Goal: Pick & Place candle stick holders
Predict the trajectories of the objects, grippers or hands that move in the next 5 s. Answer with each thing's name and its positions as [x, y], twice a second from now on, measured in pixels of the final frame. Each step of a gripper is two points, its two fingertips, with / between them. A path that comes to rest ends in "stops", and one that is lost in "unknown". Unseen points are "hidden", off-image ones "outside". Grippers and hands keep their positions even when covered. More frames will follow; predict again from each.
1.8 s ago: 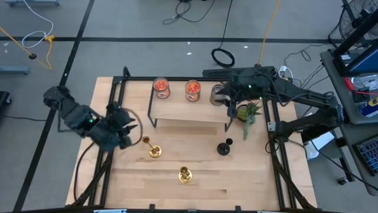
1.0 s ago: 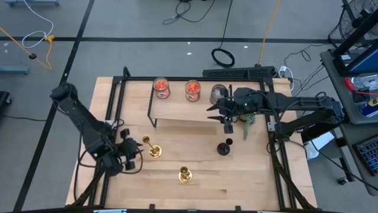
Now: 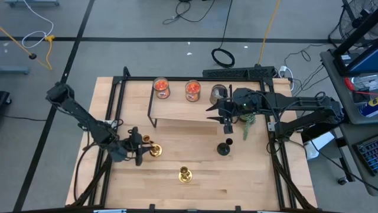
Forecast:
gold candlestick holder: [152, 147] [154, 145] [160, 133] [159, 104] [159, 98] stops
robot's left gripper: [154, 143]/[155, 147] [157, 145]/[157, 145] [165, 129]/[165, 130] [163, 103]/[163, 103] [162, 98]/[162, 99] [164, 97]/[165, 100] [163, 97]/[165, 100] [163, 100]/[164, 103] [162, 101]/[163, 104] [162, 101]/[163, 104] [161, 104]/[162, 107]
robot's right gripper: [207, 117]/[206, 110] [207, 117]/[206, 111] [204, 118]/[204, 111] [204, 125]/[203, 118] [204, 129]/[202, 123] [203, 130]/[202, 123] [204, 139]/[202, 131] [205, 146]/[201, 136] stops

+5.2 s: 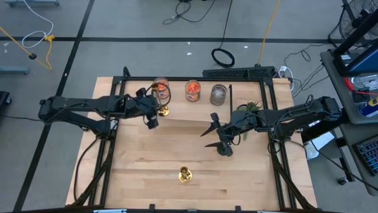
robot's left gripper: [160, 105]/[161, 108] [154, 118]/[154, 120] [162, 150]/[162, 152] [177, 156]/[176, 162] [186, 167]/[183, 174] [184, 171]/[182, 175] [187, 171]/[185, 175] [192, 168]/[192, 169] [195, 161]/[195, 161] [187, 168]/[184, 173] [192, 172]/[188, 178]
robot's right gripper: [204, 146]/[201, 136] [205, 146]/[202, 137] [206, 152]/[202, 143] [207, 154]/[203, 145] stops

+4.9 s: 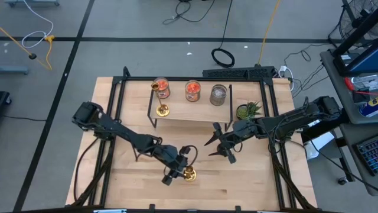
gold candlestick holder: [190, 173] [190, 172] [191, 158] [186, 122] [187, 103] [191, 103] stops
robot's left gripper: [191, 172]/[188, 178] [192, 171]/[191, 172] [193, 160]/[193, 161] [188, 117]/[188, 118] [189, 103]/[189, 103] [192, 101]/[193, 104] [192, 102]/[194, 107] [189, 103]/[191, 109] [187, 101]/[190, 106] [185, 96]/[189, 101] [186, 105]/[189, 111]

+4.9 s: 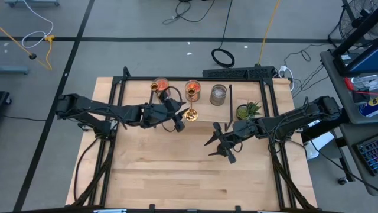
robot's left gripper: [186, 103]/[189, 108] [189, 117]/[191, 123] [179, 141]/[179, 149] [173, 139]/[173, 147] stops
robot's right gripper: [208, 154]/[204, 145] [198, 141]/[197, 131] [189, 121]/[190, 116] [190, 110]/[191, 109] [191, 108]/[191, 107] [195, 127]/[195, 124] [218, 148]/[216, 139] [240, 171]/[236, 163] [228, 150]/[227, 143] [227, 148]/[226, 142] [225, 149]/[224, 144]

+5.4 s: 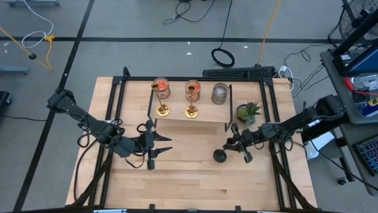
black candlestick holder: [223, 151] [211, 127] [212, 113] [218, 109] stops
robot's left gripper: [172, 140]/[172, 148] [172, 140]/[172, 147] [171, 141]/[172, 148] [171, 141]/[172, 148] [171, 140]/[172, 148] [171, 140]/[172, 147] [167, 137]/[168, 144] [150, 128]/[151, 135] [151, 128]/[152, 135] [145, 119]/[146, 126] [146, 123]/[146, 129]
robot's right gripper: [223, 147]/[222, 146] [201, 125]/[201, 125] [211, 106]/[212, 105] [217, 102]/[218, 102] [220, 102]/[220, 102] [219, 103]/[220, 101] [219, 107]/[221, 101] [227, 114]/[229, 107] [233, 121]/[234, 116] [237, 120]/[237, 120] [239, 121]/[239, 121]

